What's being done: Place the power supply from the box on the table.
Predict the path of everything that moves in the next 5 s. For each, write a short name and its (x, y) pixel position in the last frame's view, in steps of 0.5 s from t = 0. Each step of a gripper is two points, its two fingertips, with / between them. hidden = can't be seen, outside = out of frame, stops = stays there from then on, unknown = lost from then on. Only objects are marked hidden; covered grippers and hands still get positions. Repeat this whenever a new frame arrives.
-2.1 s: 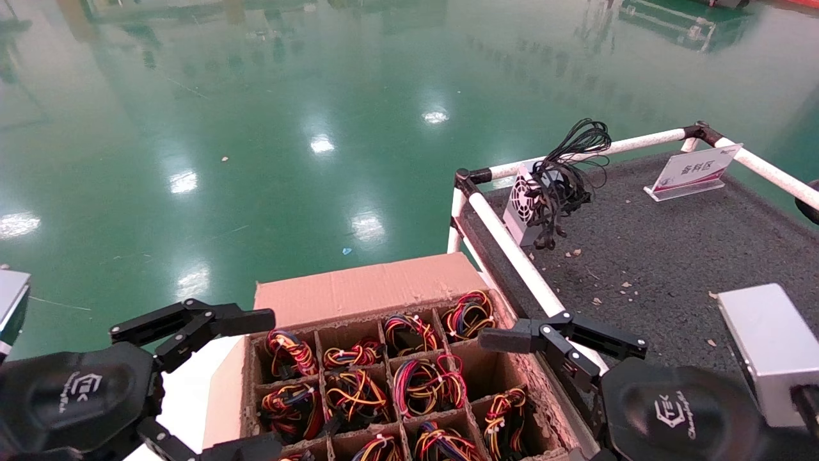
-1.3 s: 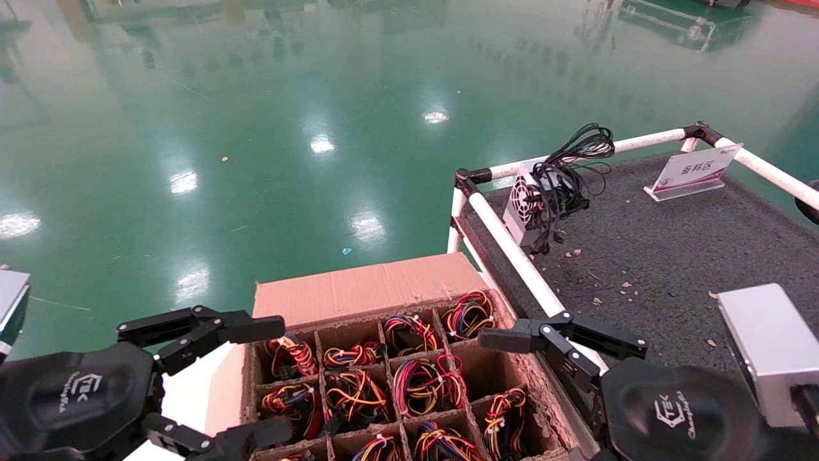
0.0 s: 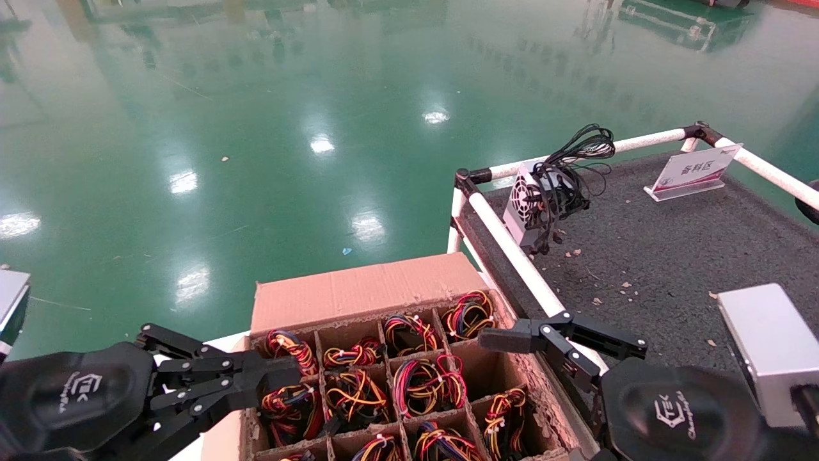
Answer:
silver power supply with multicolored cables: (507, 433) (507, 433) (507, 433) (507, 433) (507, 433) (507, 433) (506, 433) (505, 433) (504, 413) (502, 352) (529, 207)
robot's left gripper: (234, 377)/(234, 370) (234, 379)/(234, 368) (230, 397)/(231, 353) (216, 425)/(220, 336) (207, 437)/(213, 330) stops
robot's right gripper: outside/(480, 373) outside/(456, 371) (486, 439)/(495, 364) (527, 458)/(525, 384) (519, 448)/(511, 378) (506, 439)/(497, 374) (499, 441)/(491, 389) (493, 425)/(489, 399) (496, 363)/(496, 354) (515, 247)/(515, 239) (588, 94)/(592, 87)

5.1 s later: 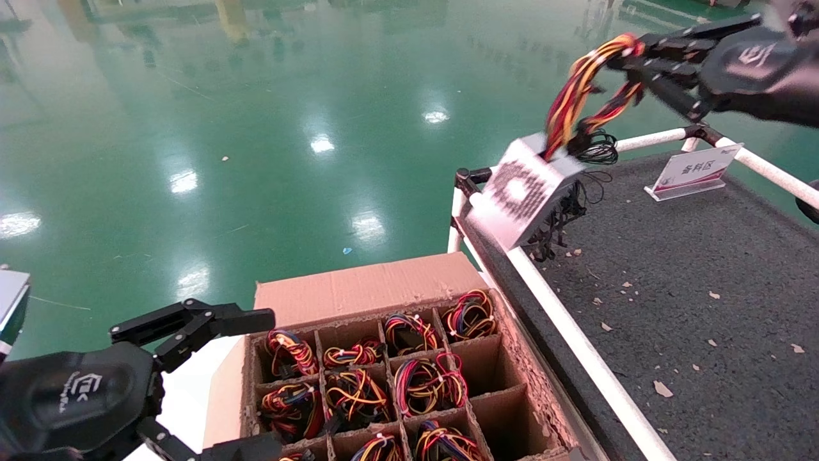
silver power supply with multicolored cables: (536, 174) (626, 141) (630, 166) (633, 190) (637, 215) (609, 224) (581, 233) (569, 237) stops
robot's right gripper: (609, 72)/(613, 66) (691, 7)/(698, 1) (687, 39)/(693, 33) (693, 71)/(699, 66) (691, 117)/(696, 113) (636, 160)/(640, 156) (604, 150)/(608, 146) (587, 172)/(591, 168) (585, 173)/(590, 167) (583, 178)/(600, 159) (597, 149)/(631, 117)

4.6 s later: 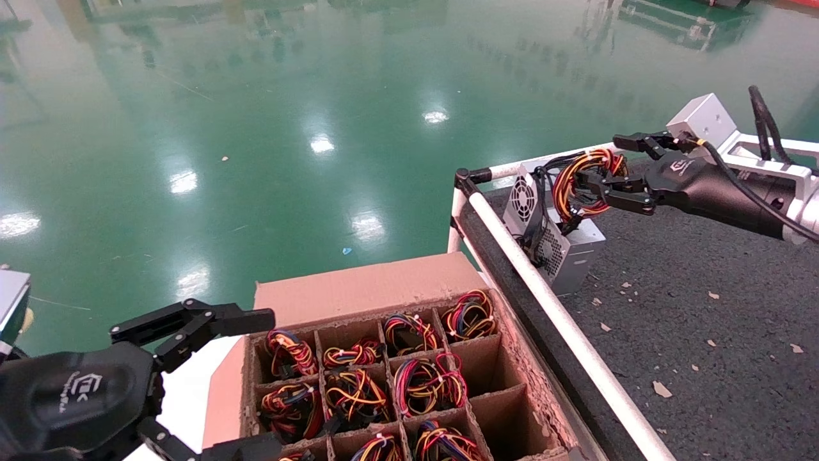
robot's right gripper: (585, 174)/(606, 153) (595, 147)/(632, 113) (558, 168)/(595, 130) (524, 214)/(554, 168) (496, 299)/(517, 235) outside/(483, 353) outside/(477, 392) outside/(479, 380) outside/(480, 377) stops

